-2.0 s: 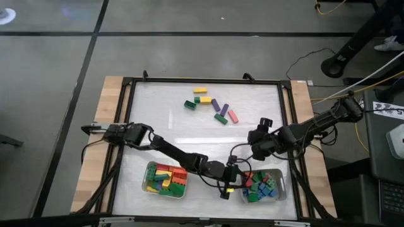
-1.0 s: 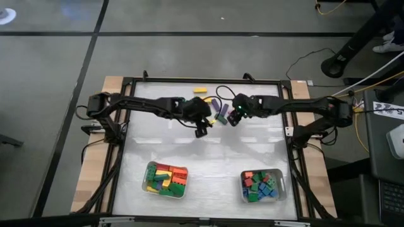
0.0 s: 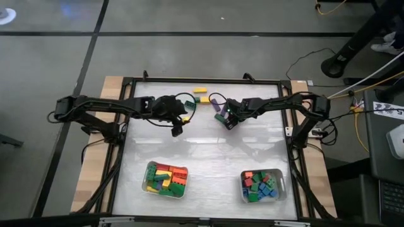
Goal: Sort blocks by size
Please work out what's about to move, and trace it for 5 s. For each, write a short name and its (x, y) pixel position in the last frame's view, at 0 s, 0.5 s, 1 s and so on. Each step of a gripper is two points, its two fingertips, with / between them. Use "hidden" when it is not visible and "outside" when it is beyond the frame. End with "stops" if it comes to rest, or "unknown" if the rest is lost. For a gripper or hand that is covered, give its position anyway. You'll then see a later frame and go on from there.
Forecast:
long pink block: hidden (224, 114) (196, 139) (188, 157) (179, 175) (178, 180) stops
long green block: (221, 119) (215, 124) (214, 124) (214, 124) (214, 124) (214, 124) hidden hidden hidden hidden hidden
robot's left gripper: (188, 114)/(190, 122) (179, 120)/(180, 128) (176, 124)/(178, 131) (178, 123)/(179, 130) (178, 123)/(179, 130) (178, 122)/(179, 129) (182, 109)/(185, 116) (189, 101)/(191, 108) (193, 102)/(194, 109) (190, 102)/(190, 108) (189, 105)/(189, 109)
robot's right gripper: (232, 120)/(236, 116) (225, 124)/(228, 122) (198, 142)/(199, 139) (185, 167)/(184, 164) (178, 181)/(177, 177) (180, 183)/(178, 176) (194, 161)/(192, 156) (212, 144)/(212, 136) (223, 143)/(224, 136) (227, 144)/(227, 136) (227, 143)/(227, 136)

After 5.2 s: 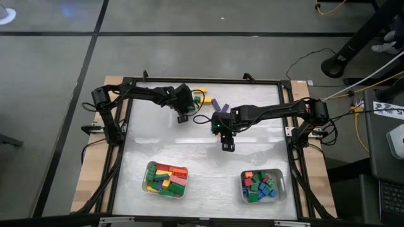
robot's left gripper: (188, 108)/(189, 111) (176, 134)/(176, 136) (153, 169)/(153, 172) (150, 178)/(151, 184) (151, 177)/(150, 185) (151, 177)/(150, 185) (151, 177)/(150, 185) (151, 177)/(149, 185) (151, 177)/(149, 185) (154, 175)/(152, 183) (163, 163)/(162, 171)
robot's right gripper: (222, 142)/(222, 135) (216, 134)/(219, 127) (214, 128)/(218, 122) (213, 124)/(219, 120) (213, 120)/(219, 118) (210, 121)/(216, 120) (210, 121)/(216, 120) (213, 120)/(220, 119) (212, 122)/(219, 121) (212, 124)/(216, 123) (184, 141)/(186, 139)

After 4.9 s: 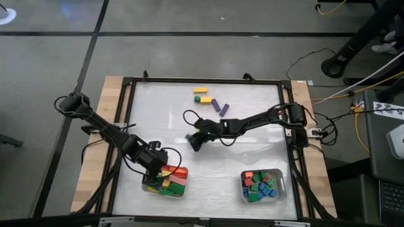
long green block: (191, 139) (187, 150) (183, 161) (179, 172) stops
robot's left gripper: (162, 164)/(161, 172) (163, 142)/(164, 151) (169, 129)/(172, 137) (170, 130)/(173, 138) (170, 130)/(173, 138) (177, 116)/(181, 124) (188, 92)/(193, 98) (196, 97)/(197, 104) stops
robot's right gripper: (189, 138)/(192, 136) (179, 162)/(179, 159) (178, 168)/(178, 164) (174, 174)/(174, 169) (176, 180)/(176, 173) (193, 158)/(193, 151) (224, 131)/(226, 124) (241, 133)/(242, 126) (242, 142)/(242, 135) stops

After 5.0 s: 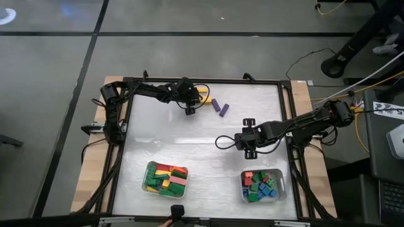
small green block: hidden (221, 134) (227, 144) (237, 161) (247, 178) (246, 190) stops
robot's left gripper: (198, 99)/(198, 102) (209, 105)/(209, 108) (229, 161)/(228, 165) (250, 178)/(249, 182) (251, 172)/(249, 181) (245, 135)/(246, 144) (226, 98)/(231, 104) (224, 103)/(228, 109) (224, 104)/(228, 110) (223, 108)/(227, 114) (221, 111)/(223, 114)
robot's right gripper: (243, 142)/(242, 135) (246, 139)/(246, 132) (249, 132)/(249, 125) (247, 125)/(247, 118) (248, 126)/(248, 119) (254, 122)/(254, 114) (257, 117)/(259, 110) (263, 117)/(265, 109) (260, 125)/(262, 118) (258, 127)/(259, 120) (258, 129)/(259, 122)

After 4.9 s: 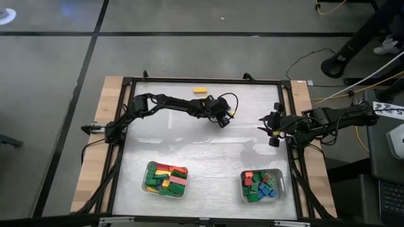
long purple block: hidden hidden (196, 136) hidden hidden hidden hidden (160, 183) stops
robot's left gripper: (222, 111)/(224, 114) (222, 113)/(224, 115) (203, 129)/(203, 133) (170, 162)/(170, 166) (156, 176)/(158, 181) (156, 181)/(160, 188) (158, 178)/(160, 187) (153, 169)/(154, 178) (155, 165)/(156, 173) stops
robot's right gripper: (258, 127)/(259, 120) (258, 131)/(259, 123) (247, 131)/(247, 124) (225, 130)/(227, 123) (218, 121)/(221, 115) (218, 108)/(223, 104) (212, 102)/(217, 100) (211, 106)/(216, 105) stops

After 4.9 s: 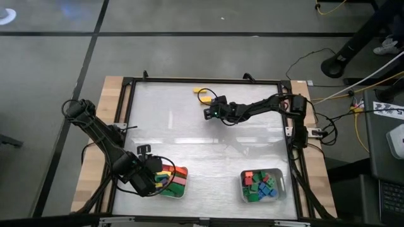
long purple block: hidden hidden (198, 113) (188, 137) (179, 163) (179, 172) stops
robot's left gripper: (156, 164)/(156, 173) (153, 158)/(154, 167) (152, 145)/(154, 154) (147, 131)/(151, 139) (147, 132)/(152, 139) (155, 141)/(159, 148) (160, 143)/(163, 151) (164, 135)/(168, 143) (176, 111)/(182, 115) (196, 100)/(199, 107) (199, 100)/(200, 107)
robot's right gripper: (212, 108)/(217, 107) (214, 110)/(217, 109) (204, 114)/(207, 112) (184, 139)/(186, 135) (179, 168)/(180, 163) (180, 173)/(180, 168) (180, 173)/(180, 168) (180, 174)/(180, 165) (197, 153)/(199, 144) (222, 138)/(223, 128) (233, 137)/(234, 128)

